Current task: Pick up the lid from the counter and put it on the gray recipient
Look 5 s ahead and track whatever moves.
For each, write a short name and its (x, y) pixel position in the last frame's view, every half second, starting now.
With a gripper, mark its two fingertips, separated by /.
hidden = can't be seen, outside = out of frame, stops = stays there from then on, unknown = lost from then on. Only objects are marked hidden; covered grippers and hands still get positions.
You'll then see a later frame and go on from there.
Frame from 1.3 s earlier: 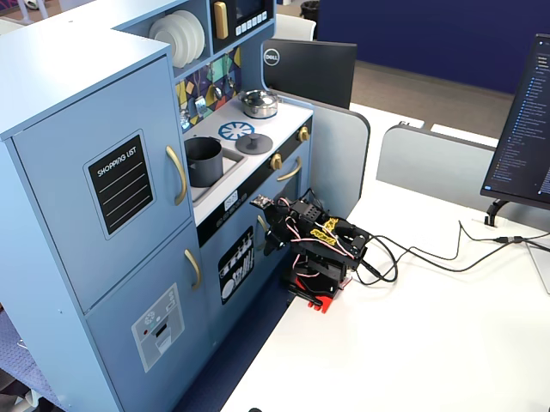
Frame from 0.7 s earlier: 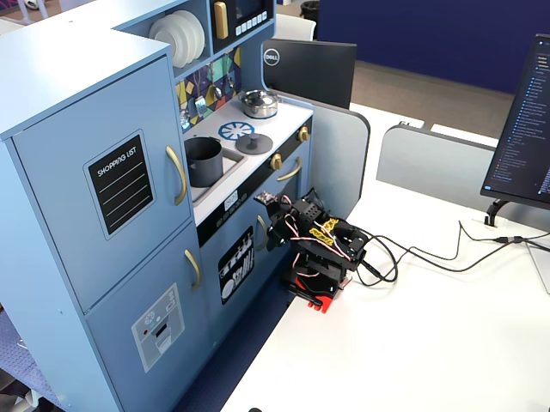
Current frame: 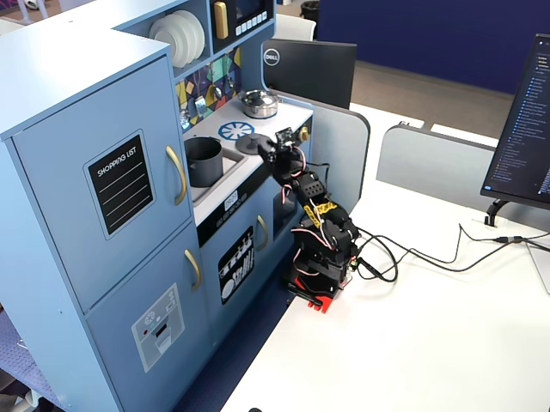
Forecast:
gray round lid: (253, 143) (253, 143) (253, 143) (252, 141) (251, 138) (234, 130) (213, 129) (202, 142) stops
black robot gripper: (258, 147)/(261, 144) (248, 147)/(260, 142) (247, 145)/(260, 139) (246, 140)/(257, 135) (245, 135)/(254, 132) (229, 127)/(235, 124) (209, 127)/(214, 123) (197, 140)/(202, 136) (195, 144)/(200, 140) (195, 148)/(204, 140) (209, 170)/(219, 162)

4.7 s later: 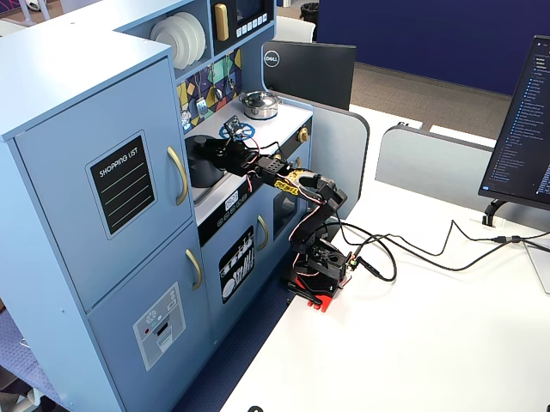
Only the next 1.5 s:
black robot gripper: (195, 149)/(206, 140) (219, 184)/(227, 177) (242, 219)/(247, 214) (266, 253)/(268, 251)

